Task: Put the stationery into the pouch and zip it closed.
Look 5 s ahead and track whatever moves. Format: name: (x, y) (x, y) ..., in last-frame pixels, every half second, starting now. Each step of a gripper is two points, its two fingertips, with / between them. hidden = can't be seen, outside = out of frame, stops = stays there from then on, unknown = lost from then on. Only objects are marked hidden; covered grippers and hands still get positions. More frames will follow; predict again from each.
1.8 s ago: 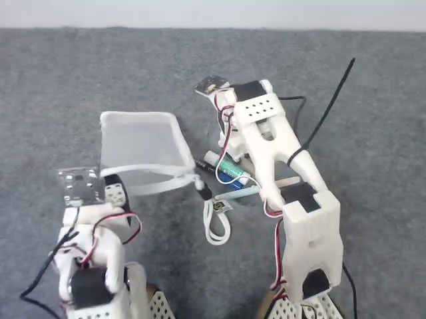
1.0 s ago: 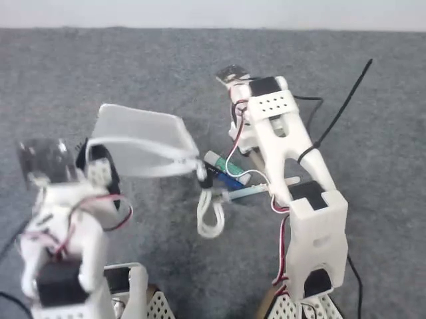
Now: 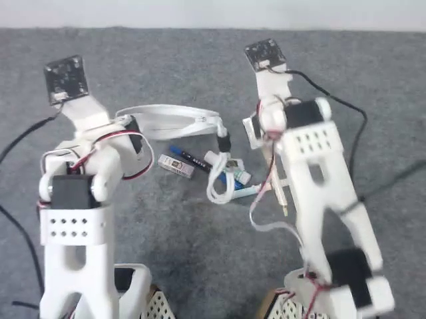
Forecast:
translucent white zipper pouch: (168, 122) (166, 122) (166, 122) (166, 122) (166, 122) (166, 122) (164, 122) (163, 123) (154, 121) (132, 117) (110, 115)
beige pen: (274, 171) (258, 166) (224, 154) (182, 118) (176, 88) (172, 95) (166, 103) (169, 117) (161, 125) (146, 125) hidden
left gripper: (120, 122)/(128, 118) (119, 121)/(126, 118) (119, 121)/(126, 118) (119, 121)/(126, 118) (119, 121)/(126, 118) (118, 121)/(126, 118) (118, 121)/(125, 118) (118, 121)/(126, 118) (109, 120)/(116, 117) (87, 120)/(94, 116) (67, 122)/(74, 118)
right gripper: (259, 138)/(269, 136) (244, 128)/(256, 125) (210, 116)/(224, 112) (178, 79)/(195, 75) (166, 63)/(184, 55) (162, 76)/(178, 69) (155, 88)/(168, 82) (160, 104)/(178, 92) (165, 112)/(192, 89) (177, 120)/(203, 97) (192, 128)/(216, 109)

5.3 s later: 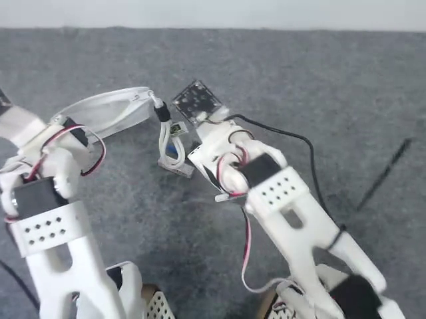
translucent white zipper pouch: (104, 115) (99, 114) (95, 115) (95, 115) (95, 115) (95, 115) (99, 115) (102, 115) (124, 115) (142, 114) (144, 114)
green and white glue stick: hidden hidden hidden (224, 165) (226, 166) (228, 162) (228, 158) hidden hidden (214, 142) (214, 140)
left gripper: (61, 123)/(68, 119) (55, 125)/(63, 120) (51, 127)/(59, 123) (51, 127)/(59, 123) (51, 127)/(59, 123) (51, 127)/(59, 123) (57, 125)/(65, 120) (60, 124)/(67, 120) (81, 121)/(88, 117) (97, 118)/(104, 114) (99, 118)/(106, 114)
right gripper: (194, 142)/(216, 124) (198, 158)/(219, 140) (207, 169)/(226, 152) (213, 167)/(227, 153) (214, 165)/(225, 154) (213, 157)/(224, 147) (212, 150)/(223, 138) (198, 135)/(214, 124) (194, 133)/(210, 120) (191, 131)/(207, 116) (192, 130)/(208, 114)

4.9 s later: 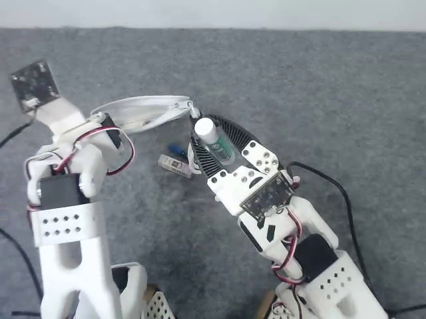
translucent white zipper pouch: (142, 114) (150, 115) (150, 115) (161, 117) (161, 117) (161, 118) (162, 119) (163, 118) (164, 117) (162, 119) (154, 119)
beige pen: (143, 124) (152, 123) (152, 123) (161, 123) (160, 123) hidden hidden hidden hidden hidden hidden
green and white glue stick: (214, 142) (213, 136) (186, 150) (185, 139) (172, 124) (173, 106) (170, 111) (169, 112) (171, 109) (166, 117) (148, 125)
left gripper: (97, 118)/(104, 114) (107, 117)/(114, 113) (108, 117)/(115, 113) (117, 117)/(124, 113) (117, 117)/(124, 113) (117, 117)/(125, 113) (118, 117)/(125, 113) (118, 118)/(126, 115) (120, 120)/(127, 117) (119, 122)/(126, 118) (112, 122)/(119, 118)
right gripper: (192, 131)/(208, 116) (191, 126)/(209, 110) (165, 142)/(182, 128) (167, 135)/(182, 120) (155, 119)/(170, 104) (157, 97)/(171, 85) (153, 103)/(166, 92) (152, 104)/(165, 94) (156, 102)/(169, 91) (162, 109)/(177, 95) (172, 114)/(189, 98)

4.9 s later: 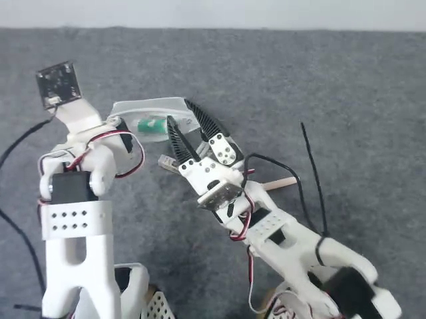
translucent white zipper pouch: (154, 120) (153, 118) (136, 120) (118, 122) stops
beige pen: hidden (158, 119) (146, 121) (134, 122) stops
green and white glue stick: (152, 126) (133, 122) (119, 122) (104, 122) stops
pastel blue and pink pen: (258, 189) (258, 189) (258, 189) (258, 189) (258, 189) (258, 189) (258, 189) (262, 194) (264, 198) (263, 201) (247, 193)
left gripper: (112, 122)/(119, 118) (112, 122)/(119, 118) (95, 124)/(102, 120) (77, 126)/(85, 122) stops
right gripper: (169, 116)/(185, 99) (185, 110)/(203, 94) (189, 117)/(207, 103) (193, 125)/(211, 112) (224, 156)/(246, 150) (268, 172)/(292, 169) (281, 178)/(303, 179) (281, 174)/(296, 183) (278, 172)/(291, 180) (272, 170)/(286, 176) (251, 160)/(266, 162)

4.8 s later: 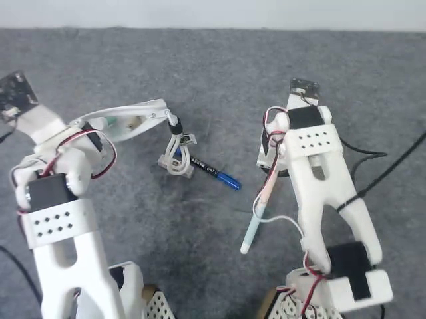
translucent white zipper pouch: (120, 122) (120, 122) (120, 122) (120, 122) (120, 122) (140, 118) (141, 118) (142, 119) (143, 119) (132, 122) (122, 125)
beige pen: (134, 123) (134, 123) (134, 123) (134, 123) (134, 123) (145, 119) (145, 119) (146, 120) (146, 120) (139, 123) (133, 126)
green and white glue stick: (104, 122) (104, 122) (104, 122) (104, 122) (104, 122) (114, 124) (114, 124) (114, 124) (114, 124) (109, 126) (104, 127)
pastel blue and pink pen: (262, 203) (223, 179) (184, 156) (163, 134) (171, 138) (170, 123) (165, 123) (161, 124) (156, 124) (147, 125) (138, 126)
left gripper: (79, 126)/(86, 122) (79, 126)/(86, 122) (79, 126)/(86, 122) (79, 126)/(86, 122) (79, 126)/(86, 122) (102, 126)/(109, 122) (102, 126)/(109, 122) (102, 126)/(110, 122) (102, 126)/(110, 122) (91, 127)/(98, 124) (79, 129)/(86, 125)
right gripper: (269, 169)/(282, 173) (225, 146)/(240, 146) (182, 122)/(199, 118) (155, 106)/(171, 100) (168, 116)/(186, 108) (176, 110)/(196, 101) (169, 112)/(185, 103) (161, 115)/(174, 106) (154, 118)/(163, 108) (167, 123)/(180, 109) (180, 128)/(198, 109)

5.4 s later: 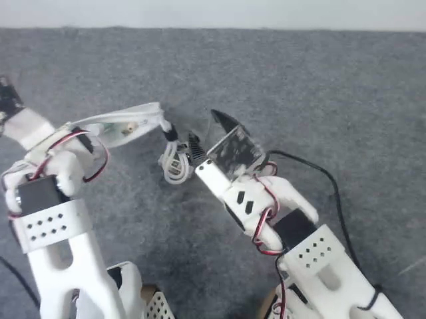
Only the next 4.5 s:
translucent white zipper pouch: (113, 127) (108, 127) (102, 126) (100, 126) (100, 126) (99, 126) (99, 126) (99, 126) (103, 123) (122, 117)
beige pen: (128, 129) (121, 129) (114, 129) (111, 129) (111, 129) (111, 128) (111, 128) (111, 128) (114, 126) (127, 121)
green and white glue stick: (100, 128) (93, 129) (86, 129) (83, 130) (83, 130) (82, 129) (82, 129) (82, 129) (83, 128) (94, 125)
pastel blue and pink pen: (130, 127) (124, 126) (118, 125) (116, 124) (116, 124) (115, 123) (115, 123) (115, 123) (119, 122) (134, 117)
blue and black marker: hidden hidden (206, 167) (206, 166) (218, 165) (228, 168) (229, 171) (228, 171) (229, 174) (232, 176)
left gripper: (69, 131)/(77, 127) (63, 132)/(71, 128) (58, 133)/(65, 129) (55, 134)/(63, 129) (55, 134)/(63, 129) (55, 133)/(62, 129) (55, 133)/(62, 128) (55, 133)/(62, 128) (60, 131)/(67, 126) (81, 126)/(89, 122)
right gripper: (190, 132)/(212, 110) (193, 148)/(215, 127) (196, 165)/(218, 145) (203, 172)/(219, 157) (215, 169)/(226, 160) (222, 167)/(231, 161) (210, 159)/(226, 148) (208, 153)/(220, 145) (210, 151)/(220, 145) (214, 148)/(224, 143)

